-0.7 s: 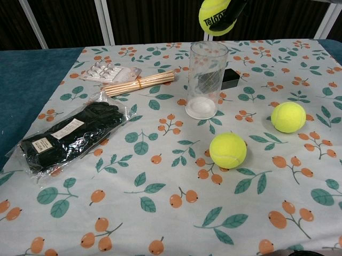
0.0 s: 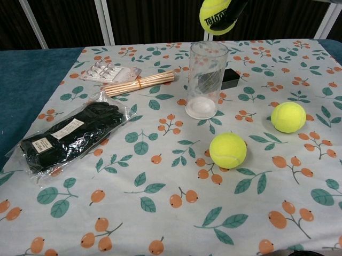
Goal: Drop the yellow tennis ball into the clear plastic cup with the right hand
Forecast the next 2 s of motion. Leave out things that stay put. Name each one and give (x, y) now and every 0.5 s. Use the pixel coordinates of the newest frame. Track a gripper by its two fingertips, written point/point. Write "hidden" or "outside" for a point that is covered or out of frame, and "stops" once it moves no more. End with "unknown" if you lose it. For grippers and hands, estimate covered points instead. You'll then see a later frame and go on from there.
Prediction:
yellow tennis ball: (219, 16) (215, 19) (206, 69) (203, 99) (203, 98)
black robot gripper: (211, 27)/(219, 11) (208, 32)/(216, 15) (208, 41)/(216, 12) (223, 28)/(229, 2) outside

